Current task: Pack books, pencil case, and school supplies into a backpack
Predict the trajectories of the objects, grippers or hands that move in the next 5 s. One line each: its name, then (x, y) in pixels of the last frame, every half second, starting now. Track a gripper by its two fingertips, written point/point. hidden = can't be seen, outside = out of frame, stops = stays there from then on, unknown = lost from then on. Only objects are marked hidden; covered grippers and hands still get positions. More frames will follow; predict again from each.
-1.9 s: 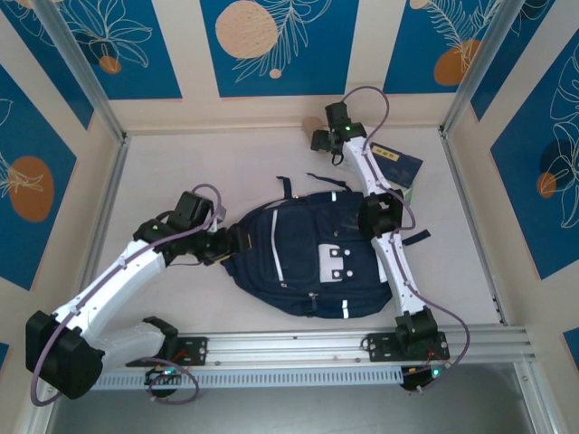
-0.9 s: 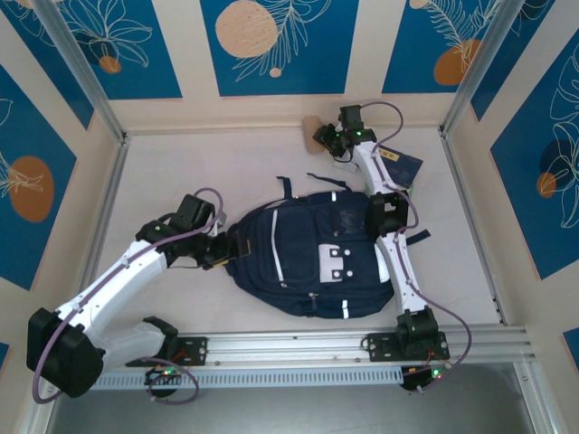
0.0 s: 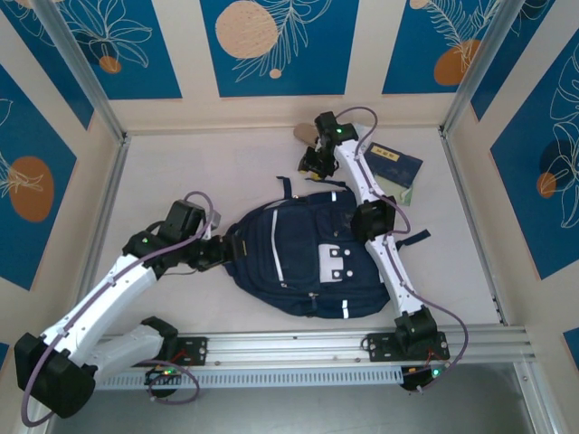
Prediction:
tan oblong case: (315, 137) (314, 139) (313, 140) (313, 139) (309, 140) (304, 140) (303, 140) (303, 140) (303, 139) (303, 138) (305, 133)
robot's left gripper: (216, 254)/(235, 247) (214, 259)/(234, 252) (211, 265)/(232, 258) (212, 265)/(233, 258) (213, 267)/(234, 260) (214, 263)/(234, 256) (211, 268)/(231, 261) stops
robot's right gripper: (310, 168)/(319, 172) (319, 132)/(346, 139) (327, 133)/(352, 143) (335, 113)/(352, 127) (331, 115)/(343, 129) (318, 132)/(332, 144) (310, 141)/(331, 146) (313, 144)/(338, 147) (309, 135)/(334, 139) (308, 138)/(331, 140) (306, 143)/(326, 142)

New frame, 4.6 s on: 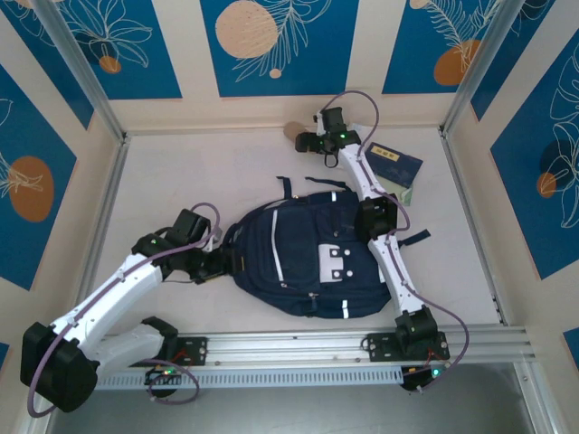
tan oblong case: (303, 138) (306, 132) (308, 126) (305, 134) (297, 191) (290, 226) (284, 233) (279, 234) (275, 234) (271, 233) (210, 244)
robot's left gripper: (212, 270)/(233, 263) (211, 271)/(231, 265) (208, 270)/(229, 264) (207, 252)/(227, 245) (217, 229)/(241, 212) (249, 217)/(262, 196) (266, 211)/(271, 201) (260, 218)/(268, 201) (261, 220)/(268, 204) (255, 217)/(259, 208) (187, 235)/(194, 227)
robot's right gripper: (307, 139)/(330, 141) (308, 143)/(325, 143) (312, 140)/(327, 139) (314, 126)/(332, 123) (310, 208)/(328, 204) (301, 230)/(315, 226) (293, 240)/(306, 234) (292, 234)/(307, 229) (287, 233)/(302, 228) (282, 235)/(297, 229) (278, 221)/(303, 222)

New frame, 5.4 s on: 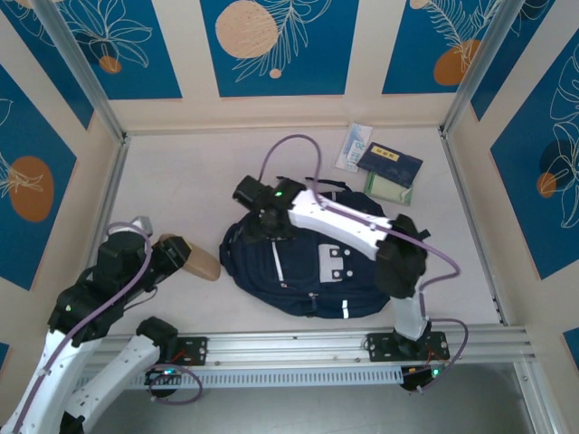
tan oblong case: (189, 258) (187, 256) (201, 243) hidden hidden hidden hidden hidden hidden hidden hidden
robot's left gripper: (166, 246)/(175, 239) (158, 250)/(167, 243) (180, 231)/(190, 224) (238, 219)/(245, 210) (307, 238)/(318, 217) (270, 221)/(288, 200) (192, 231)/(217, 209) (225, 228)/(254, 214) (231, 229)/(260, 220) (227, 234)/(258, 225) (226, 235)/(256, 226)
robot's right gripper: (258, 228)/(286, 225) (273, 236)/(273, 235) (302, 213)/(302, 214) (308, 208)/(309, 209) (310, 200)/(310, 200) (317, 199)/(318, 199) (300, 205)/(315, 213) (378, 174)/(396, 188) (420, 168)/(429, 187) (420, 161)/(429, 179) (416, 167)/(424, 182)

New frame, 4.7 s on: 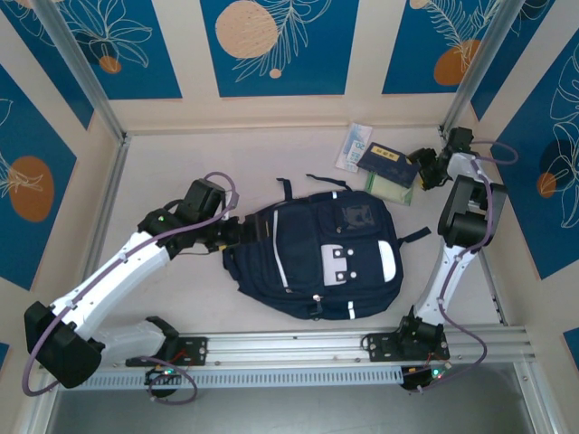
navy book with yellow label: (390, 165) (386, 164) (375, 165) (377, 146) (322, 167) (297, 181) (293, 189) (271, 197) (216, 225) (181, 244) (182, 245)
clear stationery packet: (354, 147) (352, 147) (336, 145) stops
robot's left gripper: (226, 235)/(257, 226) (225, 237)/(255, 228) (222, 241)/(253, 231) (218, 238)/(248, 228) (232, 205)/(252, 183) (244, 204)/(255, 178) (258, 184)/(261, 171) (256, 185)/(256, 183) (165, 222)/(167, 220) (148, 241)/(150, 238) (145, 242)/(147, 240)
robot's right gripper: (419, 163)/(428, 180) (415, 170)/(420, 179) (409, 171)/(410, 172) (419, 142)/(419, 143) (365, 162)/(365, 162) (344, 176)/(344, 177) (338, 188)/(338, 189) (340, 184)/(342, 197) (282, 228)/(304, 232) (261, 240)/(286, 234) (274, 239)/(275, 239)

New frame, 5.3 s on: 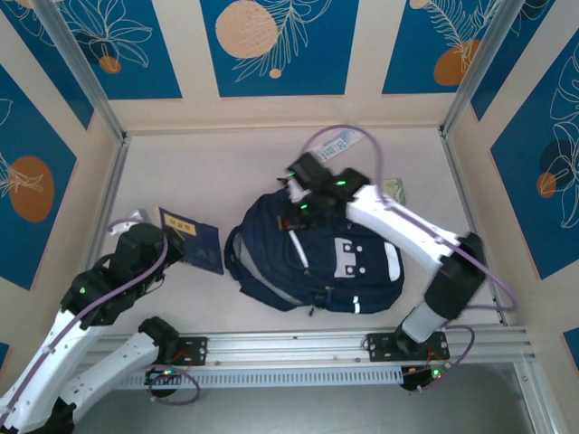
navy backpack: (316, 251) (318, 242) (318, 241) (318, 239) (305, 245) (284, 255) (273, 261) (270, 264) (269, 267) (271, 268) (280, 267)
navy book with yellow label: (191, 241) (237, 225) hidden hidden hidden hidden hidden hidden hidden hidden hidden
robot's left gripper: (161, 233)/(164, 231) (207, 214)/(209, 212) (240, 212)/(241, 210) (269, 214)/(270, 213) (304, 232)/(314, 221) (226, 235)/(243, 221) (195, 244)/(216, 230) (184, 253)/(210, 241) (145, 265)/(170, 247) (171, 257)/(194, 245) (214, 247)/(237, 240)
robot's right gripper: (290, 216)/(290, 216) (303, 197)/(304, 198) (309, 186)/(309, 186) (311, 187)/(311, 187) (308, 191)/(308, 192) (313, 195)/(316, 200) (337, 184)/(347, 190) (359, 187)/(371, 193) (364, 187)/(376, 193) (377, 185)/(391, 193) (393, 178)/(413, 189)

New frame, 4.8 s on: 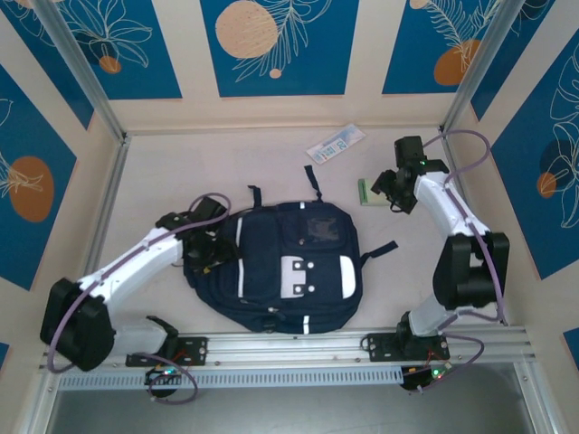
navy backpack: (276, 268) (287, 265) stops
small green notebook: (383, 192) (383, 192) (379, 191) (364, 189) (352, 189) (350, 188) (350, 188) (350, 188) (350, 187) (354, 187) (356, 189)
robot's left gripper: (204, 263)/(227, 254) (201, 237)/(225, 228) (233, 206)/(256, 202) (314, 169)/(336, 166) (309, 177)/(329, 174) (314, 166)/(333, 162) (321, 167)/(338, 161) (327, 169)/(343, 163) (328, 169)/(342, 162) (330, 171)/(344, 164) (310, 168)/(328, 161)
robot's right gripper: (392, 188)/(411, 200) (387, 172)/(416, 182) (396, 183)/(415, 193) (390, 197)/(393, 200) (378, 199)/(379, 199) (387, 202)/(387, 202) (384, 187)/(393, 202) (371, 186)/(379, 200) (370, 181)/(375, 190) (366, 176)/(368, 179) (371, 164)/(373, 165)

